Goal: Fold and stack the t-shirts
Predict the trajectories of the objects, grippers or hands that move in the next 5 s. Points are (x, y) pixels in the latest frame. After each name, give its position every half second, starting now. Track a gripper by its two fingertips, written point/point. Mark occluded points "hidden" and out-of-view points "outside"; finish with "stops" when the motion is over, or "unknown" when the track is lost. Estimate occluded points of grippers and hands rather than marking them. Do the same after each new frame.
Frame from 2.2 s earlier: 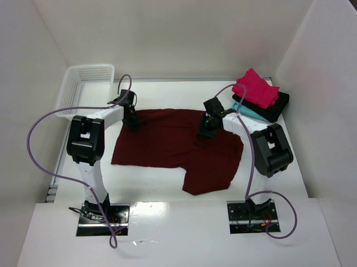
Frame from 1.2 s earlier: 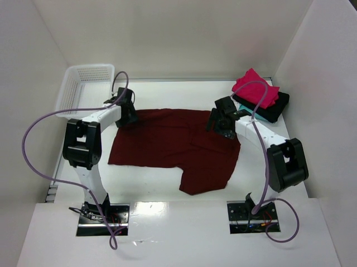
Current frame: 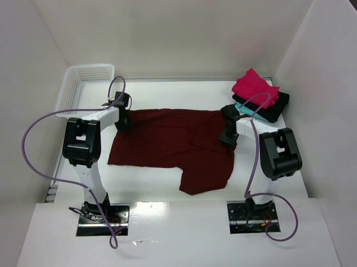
robot's left gripper: (123, 130)/(127, 128) (121, 129)/(126, 127) (120, 129)/(125, 127) (120, 129)/(126, 127) (120, 129)/(126, 127) (120, 129)/(126, 127) (120, 129)/(126, 127) (119, 128)/(124, 126) (117, 125)/(125, 121) (129, 115)/(129, 115) (133, 109)/(133, 109)
robot's right gripper: (223, 144)/(227, 145) (225, 143)/(228, 144) (224, 139)/(233, 143) (225, 139)/(229, 140) (227, 140)/(227, 140) (231, 137)/(231, 137) (235, 138)/(235, 138) (240, 136)/(240, 136) (234, 132)/(243, 137) (233, 123)/(234, 123) (221, 123)/(223, 123)

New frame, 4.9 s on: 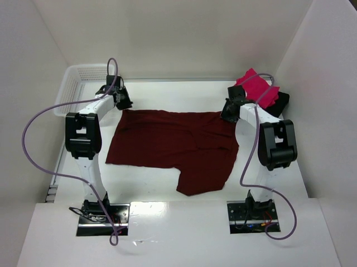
dark red t-shirt: (178, 146) (178, 145) (180, 139) (181, 134) stops
robot's left gripper: (131, 106)/(131, 106) (136, 111)/(136, 111) (134, 107)/(134, 107) (128, 101)/(136, 99) (120, 109)/(136, 105) (118, 129)/(133, 123) (110, 140)/(122, 129) (112, 154)/(123, 142) (115, 160)/(124, 148) (115, 162)/(120, 155) (117, 158)/(117, 158)
robot's right gripper: (222, 119)/(224, 120) (220, 119)/(221, 119) (216, 109)/(218, 109) (211, 99)/(224, 103) (219, 124)/(234, 132) (220, 151)/(234, 163) (222, 160)/(232, 169) (226, 165)/(227, 165) (225, 153)/(225, 153) stops

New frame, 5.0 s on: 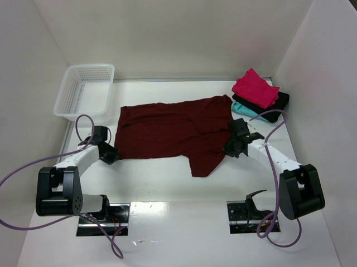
dark red t-shirt: (180, 133) (180, 123) (179, 120) stops
robot's left gripper: (117, 158)/(117, 158) (113, 129)/(113, 129) (116, 121)/(116, 121) (117, 118)/(117, 118) (119, 115)/(120, 114) (130, 104)/(143, 97) (145, 113)/(161, 111) (144, 124)/(159, 123) (145, 124)/(161, 124) (145, 125)/(161, 125) (143, 121)/(159, 123)
robot's right gripper: (225, 152)/(225, 152) (226, 130)/(226, 130) (224, 114)/(224, 114) (226, 111)/(226, 111) (221, 108)/(227, 112) (218, 100)/(230, 107) (210, 121)/(222, 128) (210, 126)/(216, 130) (211, 113)/(212, 114) (203, 99)/(210, 103) (205, 98)/(218, 104)

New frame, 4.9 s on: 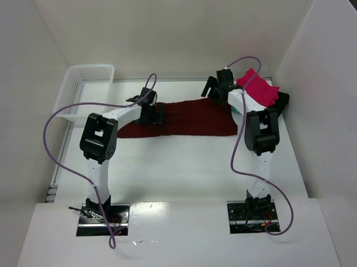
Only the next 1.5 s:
robot's left gripper: (144, 124)/(160, 124) (141, 101)/(155, 109) (143, 112)/(153, 122) (143, 124)/(155, 132)
robot's right gripper: (202, 96)/(214, 102) (207, 105)/(222, 112) (209, 105)/(224, 113) (209, 109)/(224, 116)

